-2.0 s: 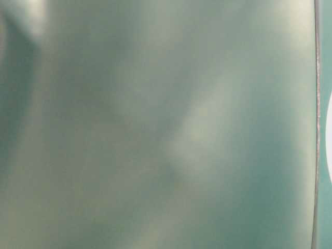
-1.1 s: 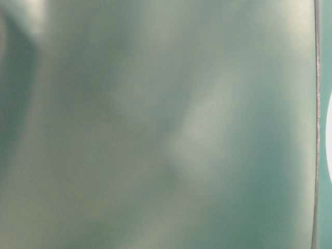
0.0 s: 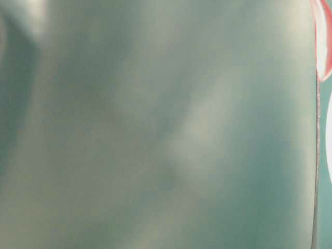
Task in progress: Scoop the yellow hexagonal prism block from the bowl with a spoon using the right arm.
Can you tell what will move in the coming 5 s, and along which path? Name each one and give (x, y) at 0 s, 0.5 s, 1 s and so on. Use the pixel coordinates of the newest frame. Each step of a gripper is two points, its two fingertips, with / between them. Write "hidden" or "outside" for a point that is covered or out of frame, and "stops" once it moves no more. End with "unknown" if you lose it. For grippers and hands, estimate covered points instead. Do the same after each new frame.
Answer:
red plastic spoon: (321, 29) (289, 45) (313, 70) (328, 73) hidden hidden hidden hidden (325, 142) (294, 138) (239, 132)
robot's right gripper: outside (252, 18)/(261, 21) (282, 53)/(285, 51) (311, 67)/(310, 63) outside outside (329, 122)/(324, 113) (320, 134)/(317, 124) (315, 136)/(312, 126) (262, 144)/(265, 134) (206, 125)/(215, 119)

